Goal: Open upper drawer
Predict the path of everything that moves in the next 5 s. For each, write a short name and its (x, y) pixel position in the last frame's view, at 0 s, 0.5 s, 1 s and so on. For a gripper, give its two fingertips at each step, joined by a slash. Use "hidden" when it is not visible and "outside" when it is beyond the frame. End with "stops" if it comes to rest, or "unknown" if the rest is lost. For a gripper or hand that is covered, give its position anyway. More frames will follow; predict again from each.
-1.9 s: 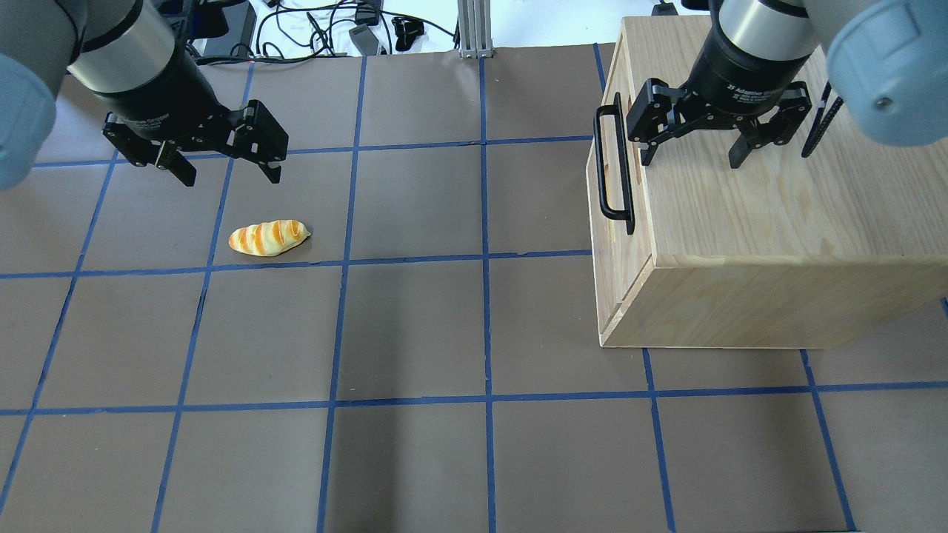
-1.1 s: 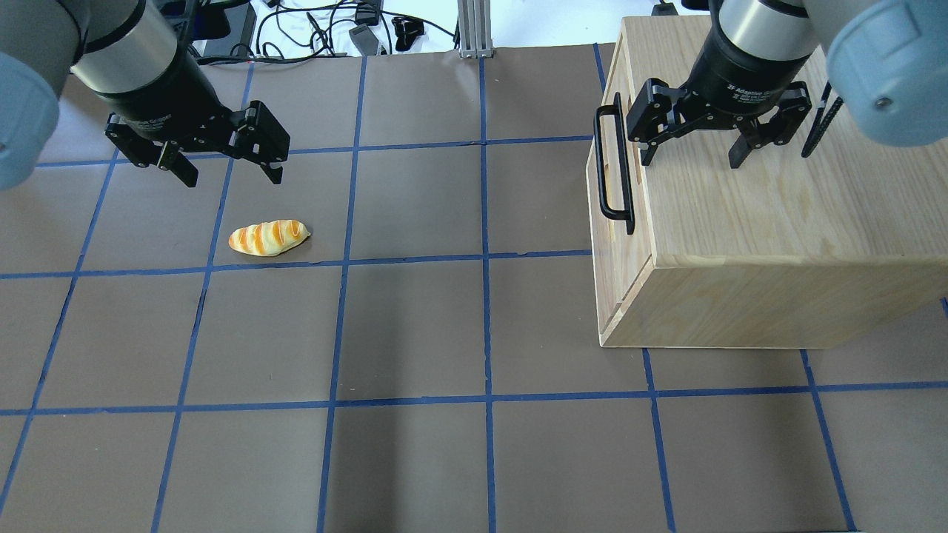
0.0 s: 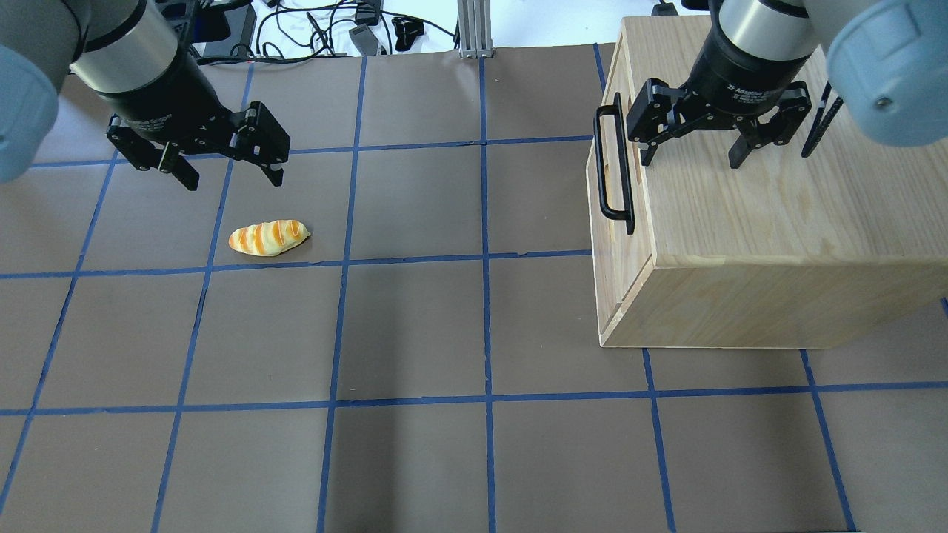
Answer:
robot's left gripper: (207, 184)/(283, 180) (280, 161)/(350, 151) (377, 155)/(443, 138) (464, 182)/(527, 158) (507, 185)/(567, 153) (534, 188)/(594, 155) (546, 194)/(605, 160) stops

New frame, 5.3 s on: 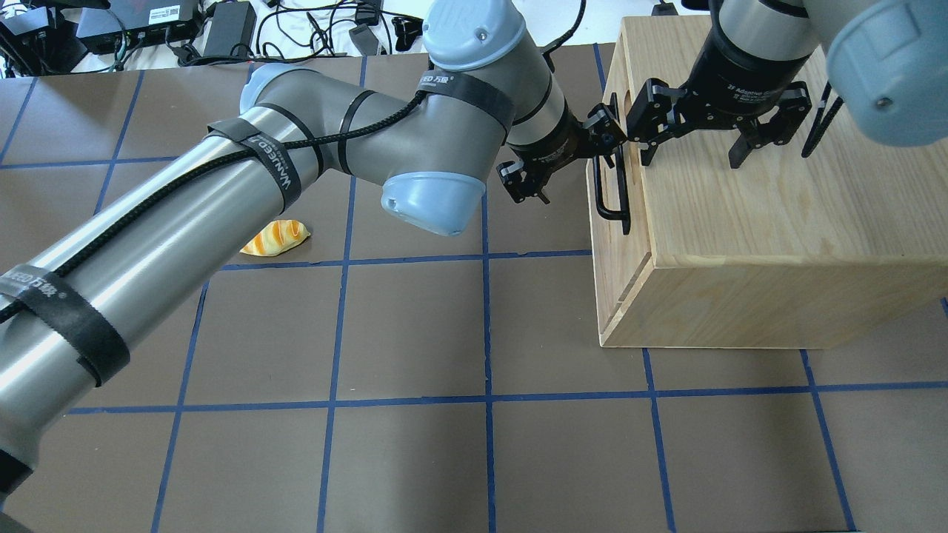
wooden upper drawer with black handle: (721, 172) (721, 172) (722, 172) (725, 172) (725, 172) (720, 172) (713, 172) (694, 172) (674, 172) (652, 171) (622, 170)
robot's left gripper: (548, 190)/(607, 157) (544, 183)/(603, 150) (548, 189)/(606, 155) (555, 195)/(613, 161) (553, 198)/(611, 166) (544, 192)/(602, 160) (536, 188)/(593, 157) (509, 182)/(566, 151) (493, 174)/(550, 144) (468, 164)/(523, 133) (443, 157)/(498, 126)

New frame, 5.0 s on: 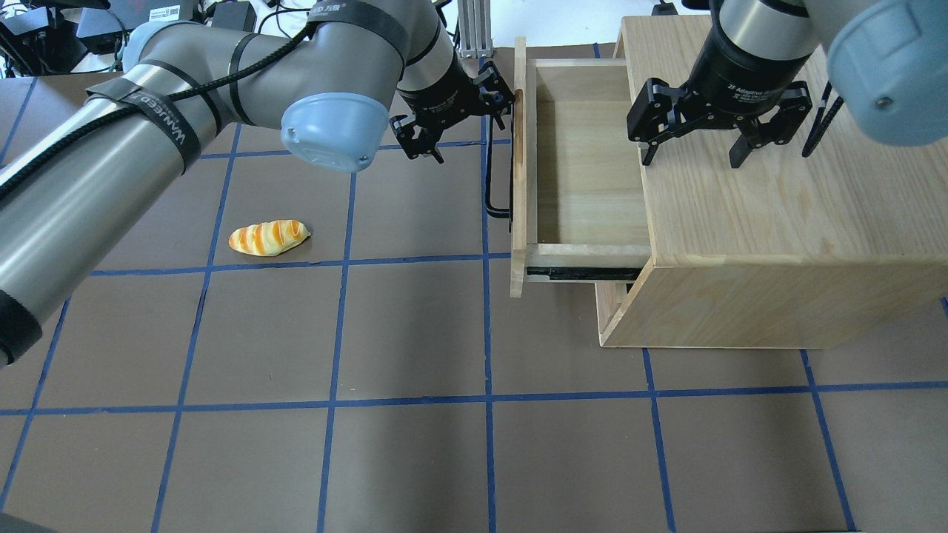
wooden upper drawer with black handle: (622, 170) (602, 168) (594, 166) (588, 165) (581, 163) stops
robot's left gripper: (442, 157)/(497, 126) (427, 154)/(481, 122) (413, 151)/(467, 119) (409, 152)/(463, 120) (407, 152)/(461, 121) (399, 153)/(452, 120) (399, 157)/(452, 123) (405, 158)/(459, 123) (389, 141)/(446, 107) (307, 124)/(375, 105) (211, 133)/(286, 123)

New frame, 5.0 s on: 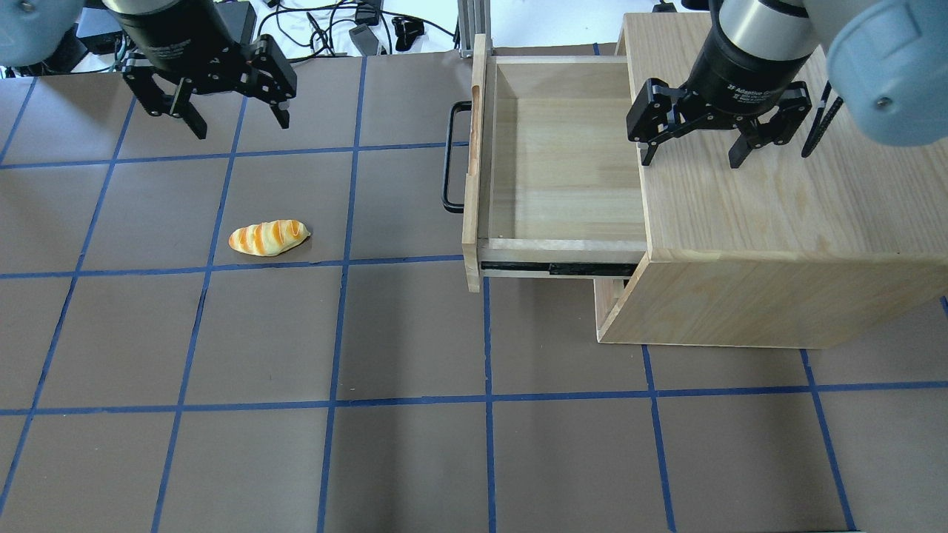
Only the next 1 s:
robot's left gripper: (210, 133)/(285, 124) (149, 146)/(228, 150) (168, 153)/(245, 155)

